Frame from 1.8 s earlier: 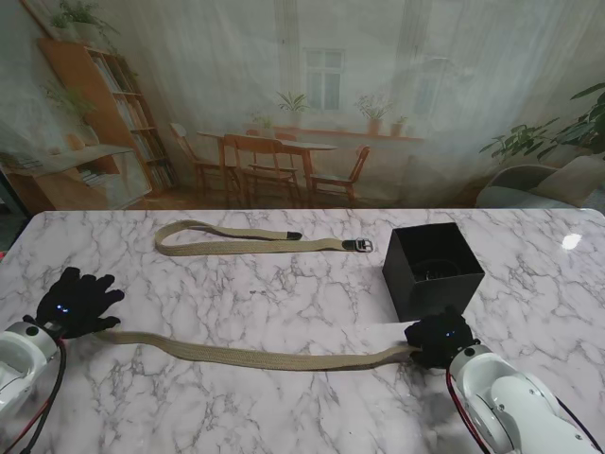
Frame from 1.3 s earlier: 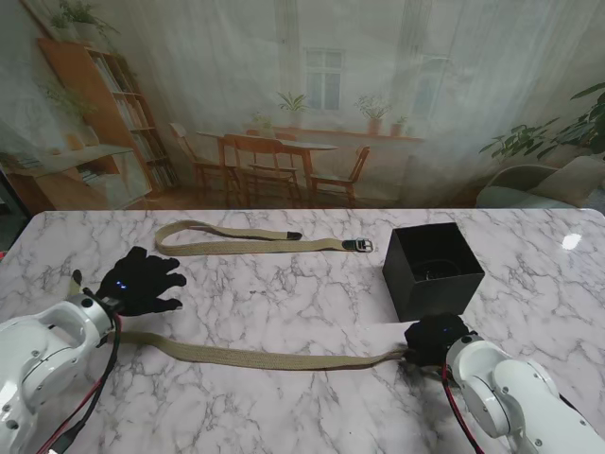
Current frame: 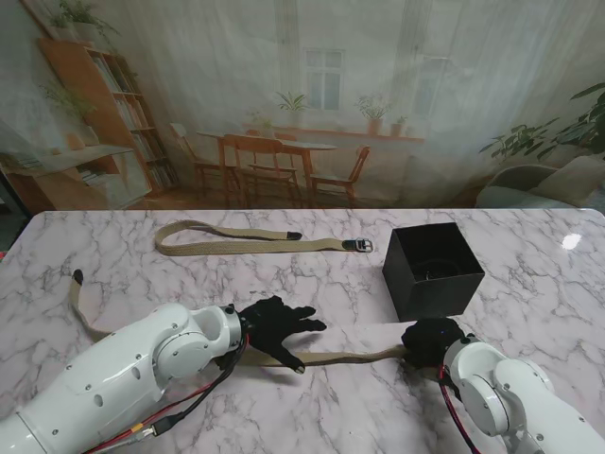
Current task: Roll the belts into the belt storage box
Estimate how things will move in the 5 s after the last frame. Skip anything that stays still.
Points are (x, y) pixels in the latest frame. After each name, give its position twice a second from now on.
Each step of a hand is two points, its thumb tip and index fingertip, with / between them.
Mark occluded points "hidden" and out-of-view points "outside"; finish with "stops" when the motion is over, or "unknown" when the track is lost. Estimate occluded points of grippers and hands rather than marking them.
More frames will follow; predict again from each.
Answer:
khaki woven belt: (249, 354) (246, 357) (245, 354) (245, 354) (245, 354) (244, 345) (242, 340) stops
left hand: (302, 370)/(325, 327) (313, 370)/(336, 337) (314, 363)/(331, 343) (318, 368)/(333, 341) (315, 365)/(333, 341) (308, 352)/(325, 341) (285, 344)/(300, 335) (287, 344)/(302, 334) (286, 344)/(300, 333) (273, 342)/(287, 331) (217, 340)/(230, 328)
right hand: (405, 358)/(406, 344) (396, 361)/(396, 348) (394, 361)/(393, 347) (393, 361)/(393, 347) (392, 361)/(392, 347) (393, 363)/(392, 348) (394, 364)/(395, 349) (390, 375)/(392, 352) (398, 376)/(388, 352) (401, 370)/(391, 352) (408, 368)/(401, 351)

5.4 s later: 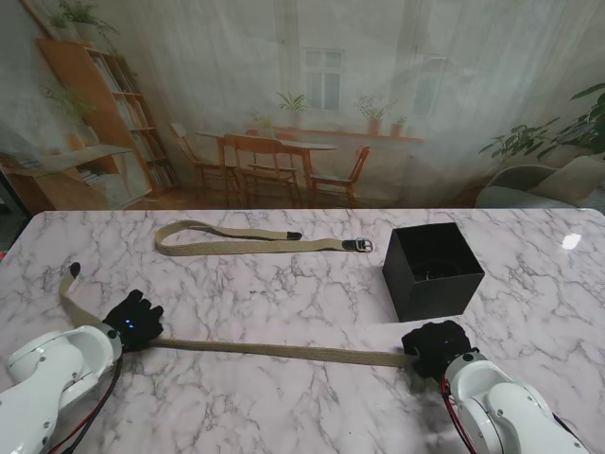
khaki woven belt: (245, 345) (238, 351) (224, 358) (218, 360) (213, 362) stops
left hand: (149, 345)/(160, 331) (96, 351)/(105, 336) (88, 354)/(97, 331) (138, 334)/(143, 312) (188, 315)/(190, 293) (215, 306)/(215, 285) stops
right hand: (413, 366)/(407, 352) (417, 365)/(410, 349) (414, 359)/(409, 343) (402, 356)/(403, 340) (390, 353)/(397, 337) (387, 349)/(397, 334) (411, 347)/(400, 337) (426, 354)/(398, 350) (421, 363)/(400, 357) (401, 370)/(396, 357) (391, 365)/(386, 349)

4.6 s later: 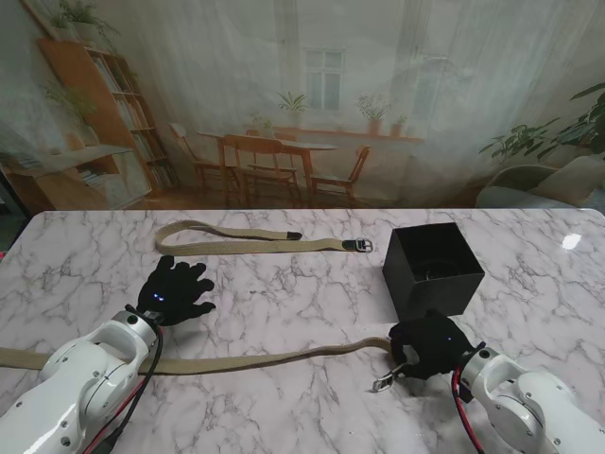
khaki woven belt: (210, 363) (210, 363) (210, 361) (215, 356) (221, 353) stops
right hand: (398, 371)/(395, 357) (389, 364)/(385, 348) (385, 356)/(365, 340) (389, 376)/(378, 356) (402, 380)/(384, 359) (404, 380)/(380, 359) (402, 381)/(376, 360) (412, 381)/(380, 353) (406, 374)/(381, 354) (405, 370)/(389, 347) (408, 371)/(397, 341)

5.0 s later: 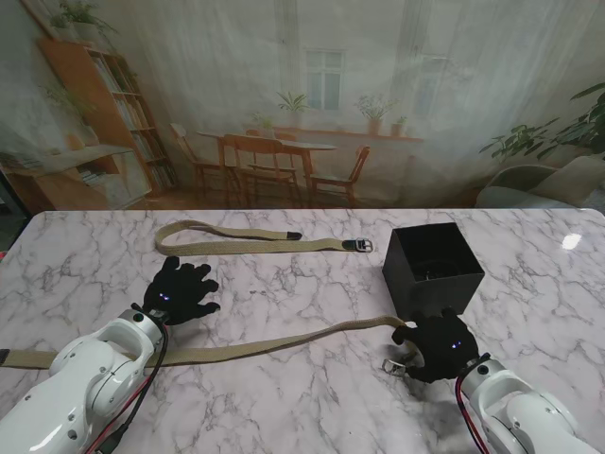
khaki woven belt: (224, 352) (224, 352) (225, 352) (231, 353) (240, 352) (245, 351) (242, 351) (248, 357) (251, 355) (264, 352) (265, 350)
right hand: (408, 371)/(397, 341) (397, 360)/(398, 344) (394, 360)/(390, 338) (387, 364)/(390, 348) (401, 370)/(393, 355) (413, 376)/(394, 360) (405, 371)/(390, 358) (388, 364)/(376, 345) (381, 358)/(372, 358) (387, 383)/(376, 361) (397, 375)/(376, 358)

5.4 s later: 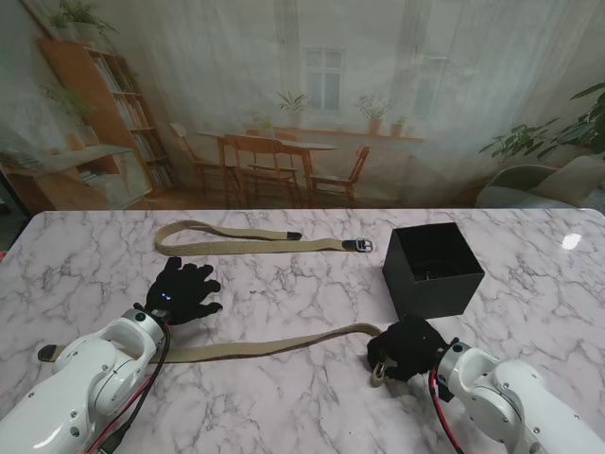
khaki woven belt: (264, 349) (281, 355) (286, 355) (291, 356) (298, 359) (302, 356) (304, 356) (308, 357) (312, 351) (314, 349) (317, 347)
right hand: (389, 374)/(372, 364) (381, 378)/(372, 363) (376, 379)/(368, 363) (372, 380)/(364, 363) (384, 385)/(364, 365) (392, 379)/(366, 362) (385, 377)/(367, 356) (377, 375)/(364, 348) (372, 366)/(341, 347) (369, 375)/(357, 364) (388, 376)/(361, 359)

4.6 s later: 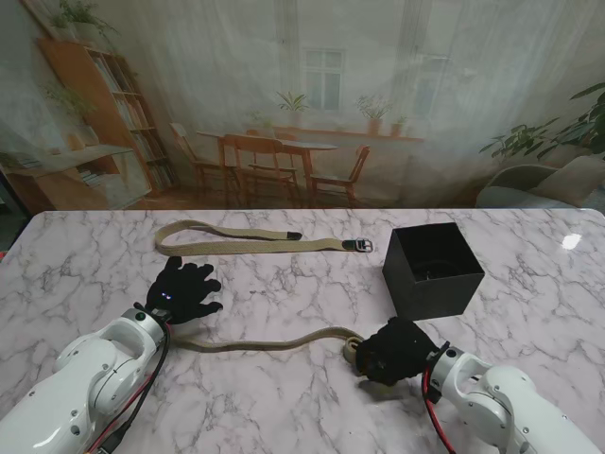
khaki woven belt: (314, 349) (318, 347) (320, 343) (322, 350) (324, 358) (330, 351) (333, 346) stops
right hand: (369, 376)/(359, 367) (391, 376)/(361, 358) (386, 369)/(363, 359) (379, 372)/(363, 356) (372, 375)/(362, 352) (365, 370)/(355, 345) (361, 363)/(342, 356) (365, 376)/(352, 367) (369, 382)/(357, 372) (374, 385)/(353, 378) (383, 388)/(349, 374)

